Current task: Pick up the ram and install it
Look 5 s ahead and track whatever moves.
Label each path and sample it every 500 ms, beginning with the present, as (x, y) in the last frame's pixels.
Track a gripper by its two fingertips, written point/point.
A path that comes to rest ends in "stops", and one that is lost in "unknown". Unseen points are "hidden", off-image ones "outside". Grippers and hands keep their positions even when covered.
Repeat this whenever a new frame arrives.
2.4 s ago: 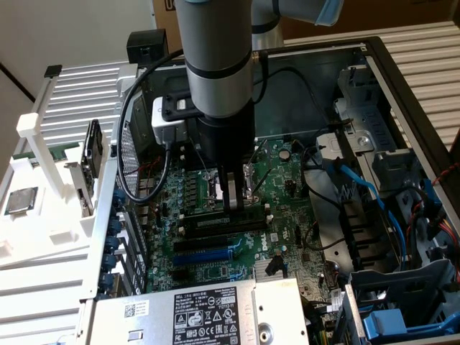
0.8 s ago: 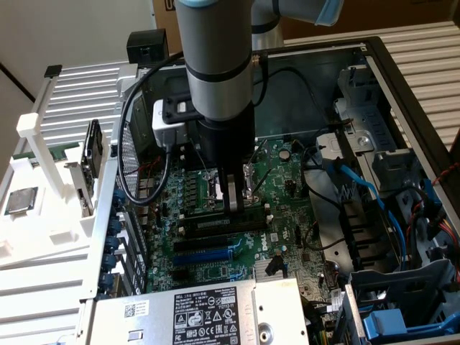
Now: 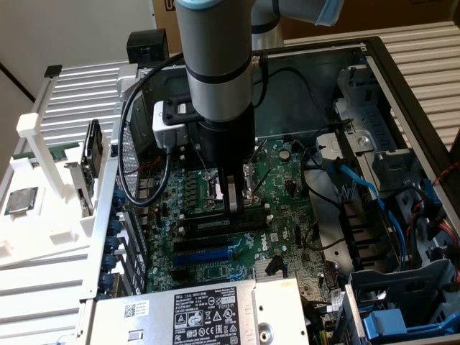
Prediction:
black robot gripper: (236, 221)/(235, 217) (236, 222)/(235, 217) (236, 222)/(235, 217) (236, 222)/(235, 218) (236, 222)/(235, 218) (236, 222)/(235, 217) (235, 219)/(234, 210) stops

